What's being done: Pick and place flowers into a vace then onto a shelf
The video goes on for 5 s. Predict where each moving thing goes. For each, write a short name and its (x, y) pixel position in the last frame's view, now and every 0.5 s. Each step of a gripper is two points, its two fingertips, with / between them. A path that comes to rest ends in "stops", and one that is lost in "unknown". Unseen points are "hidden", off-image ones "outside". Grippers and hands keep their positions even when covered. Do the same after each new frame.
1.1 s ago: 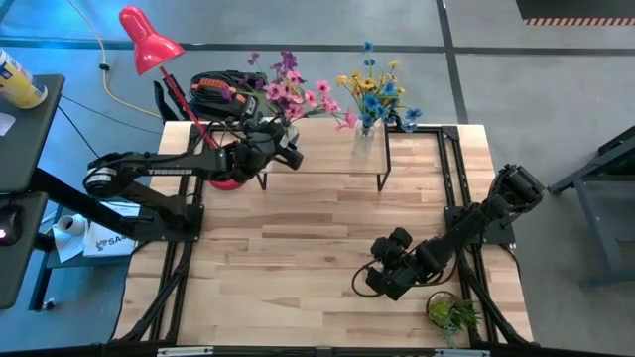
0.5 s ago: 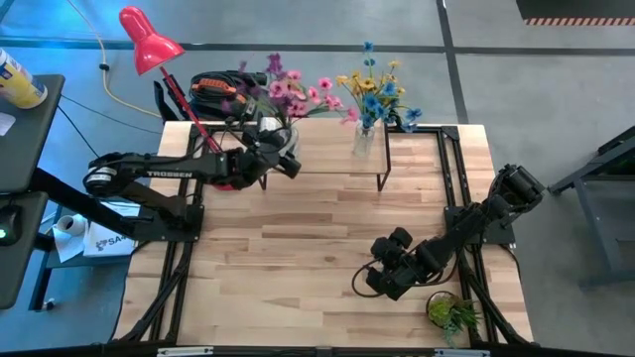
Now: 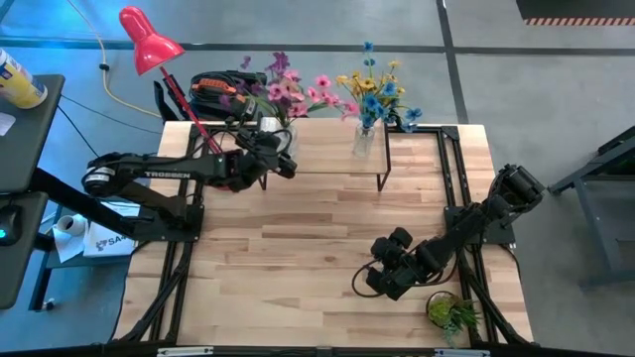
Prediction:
robot's left gripper: (271, 131)/(289, 143) (271, 154)/(288, 167) (279, 218)/(287, 238) (276, 241)/(282, 260) (296, 275)/(282, 301) (289, 255)/(271, 280) (262, 228)/(246, 253) (246, 219)/(231, 240) (245, 214)/(232, 234) (250, 198)/(242, 218) (251, 196)/(247, 216)
robot's right gripper: (365, 265)/(377, 245) (366, 265)/(378, 245) (364, 267)/(376, 246) (354, 272)/(366, 253) (344, 319)/(333, 294) (343, 312)/(326, 285) (341, 293)/(324, 269) (350, 250)/(340, 224) (389, 239)/(373, 219) (402, 230)/(388, 211) (405, 224)/(395, 203)

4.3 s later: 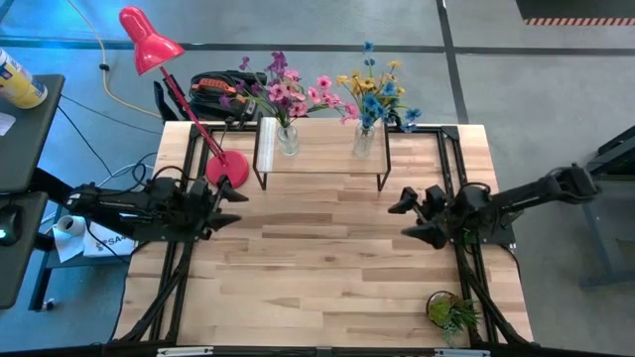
robot's left gripper: (250, 200)/(242, 219) (251, 195)/(246, 215) (252, 195)/(250, 214) (253, 199)/(252, 218) (249, 192)/(249, 211) (248, 186)/(250, 204) stops
robot's right gripper: (401, 229)/(386, 210) (406, 228)/(394, 207) (401, 221)/(395, 202) (398, 220)/(394, 202) (401, 214)/(397, 196) stops

